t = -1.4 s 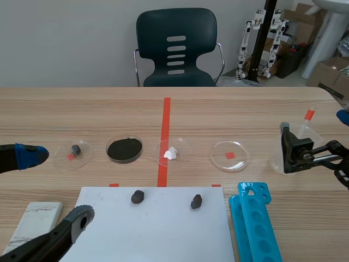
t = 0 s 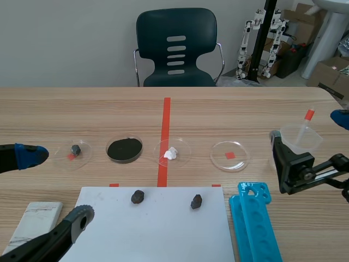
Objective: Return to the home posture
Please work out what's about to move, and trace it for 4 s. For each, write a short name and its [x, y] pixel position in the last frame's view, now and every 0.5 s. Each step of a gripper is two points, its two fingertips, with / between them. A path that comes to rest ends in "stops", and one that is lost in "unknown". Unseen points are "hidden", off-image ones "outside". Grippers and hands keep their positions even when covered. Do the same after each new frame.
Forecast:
right gripper: [274, 133]/[332, 114] [265, 170]/[325, 138] [256, 207]/[319, 163] [251, 230]/[316, 177] [252, 229]/[318, 176] [254, 228]/[319, 176] stops

